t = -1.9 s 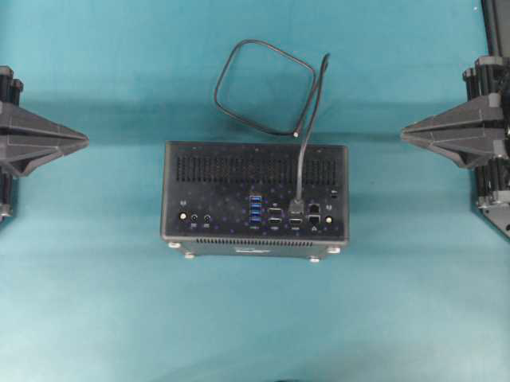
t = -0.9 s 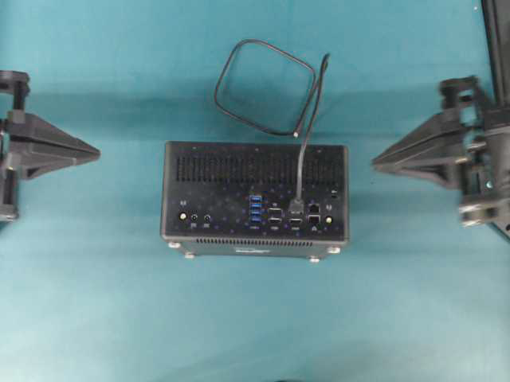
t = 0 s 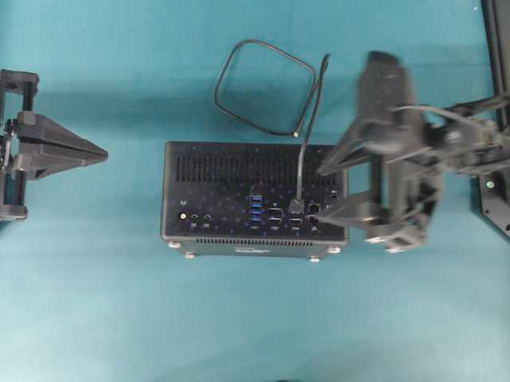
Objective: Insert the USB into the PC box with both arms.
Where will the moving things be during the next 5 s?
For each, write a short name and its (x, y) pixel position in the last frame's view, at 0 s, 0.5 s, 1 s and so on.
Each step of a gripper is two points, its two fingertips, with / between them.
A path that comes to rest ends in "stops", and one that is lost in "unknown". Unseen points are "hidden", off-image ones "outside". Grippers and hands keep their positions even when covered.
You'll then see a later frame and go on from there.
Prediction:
black USB cable: (280, 116) (280, 116) (280, 116) (279, 113) (274, 106) (268, 105) (266, 106) (266, 108) (267, 110) stops
robot's right gripper: (317, 228)/(321, 176) (296, 231)/(301, 182) (295, 223)/(299, 190) (297, 212)/(297, 205) (281, 190)/(282, 183) (255, 190)/(255, 184) (257, 192)/(258, 185) (260, 200)/(261, 193) (263, 205)/(263, 199) (263, 206)/(263, 199) (265, 229)/(267, 181)

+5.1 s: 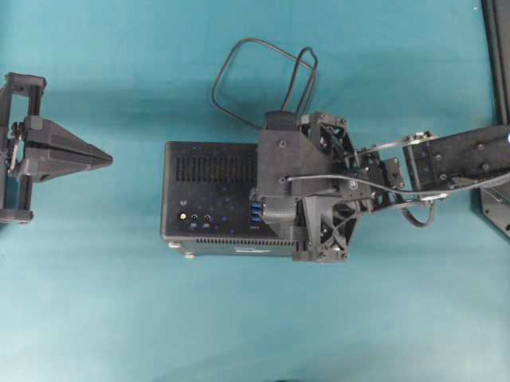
robot's right gripper: (265, 229)/(267, 179) (260, 222)/(262, 171) (254, 209)/(255, 183) (253, 196)/(253, 189) (255, 196)/(255, 188) (257, 206)/(257, 199) (254, 201)/(254, 194) (256, 205)/(256, 198) (256, 209)/(256, 202) (257, 208)/(257, 201) (256, 201)/(257, 194)

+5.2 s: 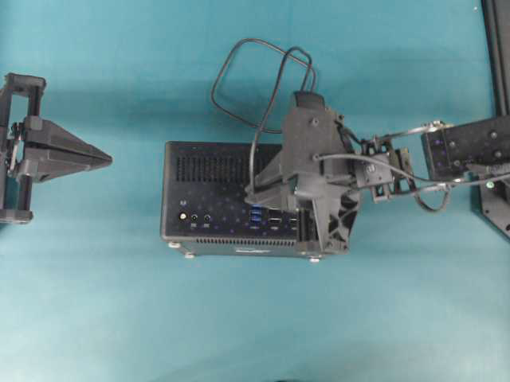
robot's left gripper: (112, 163)/(112, 166) (112, 164)/(112, 167) (112, 164)/(112, 167) (112, 164)/(112, 167) (112, 164)/(112, 167) (112, 164)/(112, 167) (111, 165)/(110, 168) (107, 164)/(107, 167) (107, 165)/(107, 168) (90, 158)/(90, 161) (85, 156)/(84, 159)
robot's right gripper: (257, 205)/(257, 198) (259, 204)/(259, 197) (259, 211)/(259, 204) (257, 205)/(257, 198) (258, 213)/(258, 200) (261, 230)/(262, 186) (301, 214)/(302, 169) (330, 211)/(329, 165) (357, 208)/(353, 161) (381, 207)/(374, 161) (407, 203)/(400, 157)

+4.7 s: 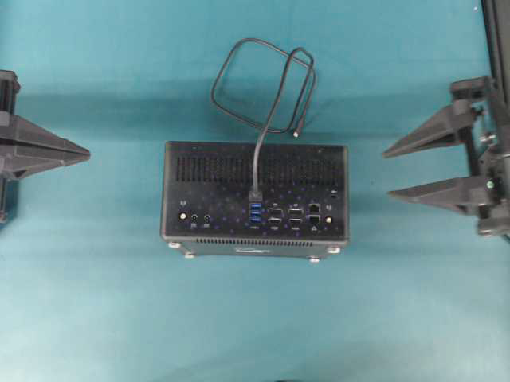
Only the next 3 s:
robot's left gripper: (86, 157)/(86, 160) (83, 157)/(83, 160) (73, 158)/(72, 161) (63, 160)/(63, 163) (54, 163)/(54, 166) (54, 167)/(54, 170) (61, 176)/(61, 179)
robot's right gripper: (393, 205)/(386, 158) (419, 202)/(410, 156) (442, 194)/(433, 149) (444, 192)/(436, 148) (447, 193)/(439, 150) (443, 201)/(434, 161) (435, 209)/(427, 170)

